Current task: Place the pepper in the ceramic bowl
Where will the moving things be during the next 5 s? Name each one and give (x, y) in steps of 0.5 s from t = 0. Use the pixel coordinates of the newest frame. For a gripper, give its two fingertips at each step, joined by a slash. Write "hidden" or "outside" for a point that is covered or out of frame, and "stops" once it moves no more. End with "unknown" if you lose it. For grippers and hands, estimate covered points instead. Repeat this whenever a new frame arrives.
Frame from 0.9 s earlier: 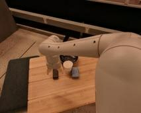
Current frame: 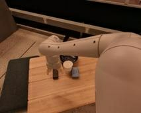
robot's right gripper: (49, 75)/(63, 73) (49, 75)/(63, 73) (50, 74)/(63, 72) (47, 65)/(60, 61) (47, 65)/(60, 61) (49, 62)/(61, 58) (47, 60)/(58, 56) (48, 61)/(57, 56) (47, 61)/(56, 56) (43, 64)/(51, 58) (43, 64)/(50, 59)

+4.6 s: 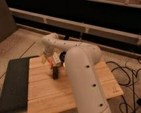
red chili pepper: (51, 63) (51, 63) (50, 63) (50, 62) (50, 62) (49, 62) (50, 60) (54, 53) (62, 52) (70, 56) (71, 57)
robot's right gripper: (43, 64)/(51, 58) (42, 64)/(49, 59) (42, 65)/(49, 60) (44, 64)/(51, 59) (45, 65)/(51, 61) (48, 64)/(49, 63) (48, 60)/(49, 60) (52, 52)/(52, 52) (61, 51)/(61, 51) (68, 55)/(69, 55) (66, 57)/(72, 54)

